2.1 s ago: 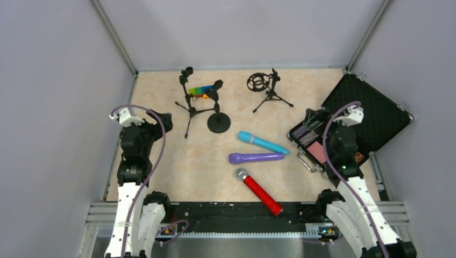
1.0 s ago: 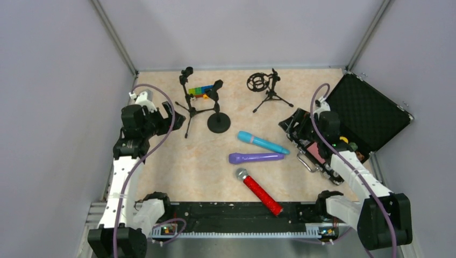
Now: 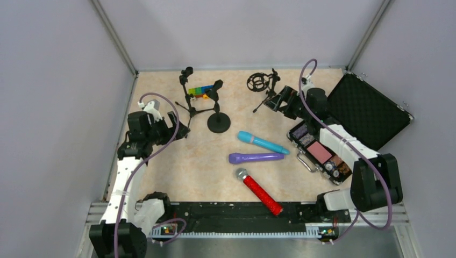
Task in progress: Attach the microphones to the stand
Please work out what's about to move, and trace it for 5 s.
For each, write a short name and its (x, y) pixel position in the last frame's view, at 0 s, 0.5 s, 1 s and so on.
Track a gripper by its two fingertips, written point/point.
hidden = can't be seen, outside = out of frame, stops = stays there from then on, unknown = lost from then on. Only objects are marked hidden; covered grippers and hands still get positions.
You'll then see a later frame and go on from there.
black tripod stand with ring shock mount: (269, 89) (269, 89) (269, 89) (269, 89) (269, 89) (269, 89) (268, 91) (265, 98) (263, 105) stops
robot's left gripper: (172, 135)/(189, 129) (172, 135)/(188, 130) (167, 136)/(185, 132) (166, 136)/(184, 132) (166, 136)/(184, 133) stops
robot's right gripper: (264, 103)/(277, 108) (256, 93)/(267, 101) (252, 91)/(260, 101) (250, 82)/(257, 92) (252, 82)/(260, 93) (255, 82)/(258, 87) (254, 88)/(257, 92) (255, 97)/(258, 101) (254, 102)/(256, 106) stops

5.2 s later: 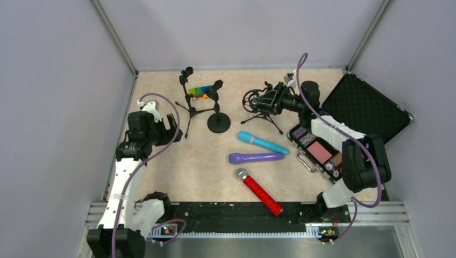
robot's left gripper: (163, 136)/(182, 132) (164, 118)/(182, 114) (164, 110)/(182, 107) (166, 113)/(184, 110) stops
robot's right gripper: (253, 101)/(255, 105) (253, 104)/(256, 109) (257, 108)/(269, 114) (259, 109)/(269, 113) (254, 110)/(263, 113) (256, 104)/(268, 107) (255, 107)/(265, 110) (261, 113)/(274, 112) (252, 163)/(264, 157) (249, 184)/(261, 174) (247, 188)/(257, 179)

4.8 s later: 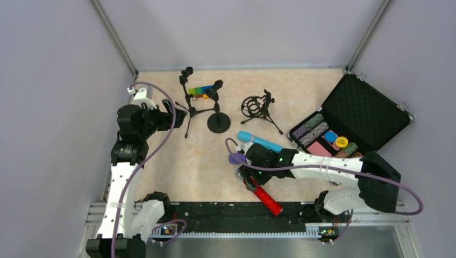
red microphone with silver head: (259, 192) (259, 192) (250, 188) (238, 182) (226, 160) (233, 135) (237, 122) (248, 102) (252, 85) stops
robot's right gripper: (248, 187)/(259, 178) (248, 189)/(255, 181) (248, 187)/(254, 181) (231, 183)/(236, 176) (213, 157)/(218, 149) (227, 131)/(234, 124) (227, 119)/(234, 112) (240, 96)/(246, 92) (243, 81)/(250, 75) stops

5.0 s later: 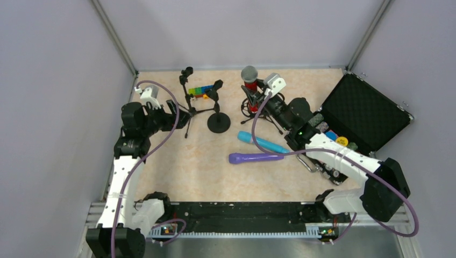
red microphone with silver head: (252, 88) (251, 88) (250, 86) (251, 86) (252, 86) (252, 86) (252, 88) (252, 91) (253, 99) (256, 103) (257, 103)
robot's right gripper: (243, 84)/(251, 78) (243, 84)/(251, 78) (242, 82)/(250, 76) (244, 82)/(251, 76) (246, 82)/(253, 76) (246, 82)/(254, 77) (245, 83)/(253, 78) (244, 92)/(251, 86) (246, 96)/(253, 91) (248, 102)/(256, 97) (246, 103)/(264, 91)

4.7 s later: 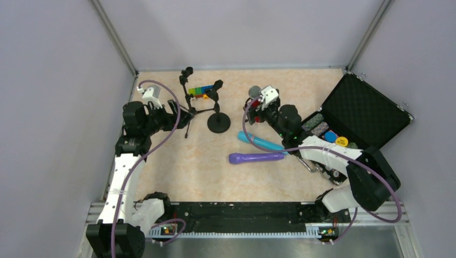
red microphone with silver head: (256, 103) (257, 103) (257, 103) (257, 103) (256, 102) (253, 97) (251, 92) stops
robot's left gripper: (178, 116)/(193, 114) (178, 116)/(193, 114) (178, 116)/(193, 114) (178, 116)/(193, 114) (178, 116)/(193, 114) (178, 116)/(193, 114) (178, 116)/(193, 114) (178, 116)/(193, 114) (178, 116)/(193, 114) (179, 115)/(194, 115) (185, 104)/(198, 109)
robot's right gripper: (244, 107)/(261, 95) (250, 105)/(269, 93) (258, 118)/(278, 109) (261, 121)/(275, 118) (253, 115)/(264, 112) (248, 109)/(258, 107) (246, 102)/(256, 102) (246, 102)/(257, 102) (253, 116)/(265, 113) (258, 138)/(269, 136) (255, 138)/(265, 136)

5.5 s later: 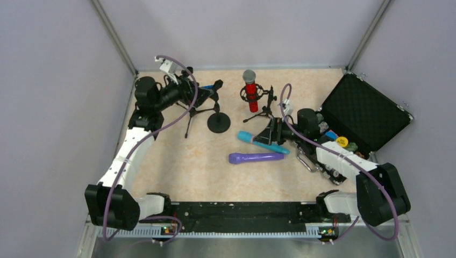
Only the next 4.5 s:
black round-base microphone stand: (218, 109) (218, 109) (218, 108) (217, 107) (217, 104) (216, 110) (214, 124) (212, 148) (213, 155) (214, 159)
robot's left gripper: (199, 84)/(212, 90) (205, 83)/(221, 91) (210, 89)/(221, 96) (213, 91)/(220, 95) (212, 91)/(219, 95) (207, 85)/(214, 91) (203, 107)/(210, 113) (204, 131)/(210, 137) (207, 138)/(213, 144) (207, 137)/(216, 149)

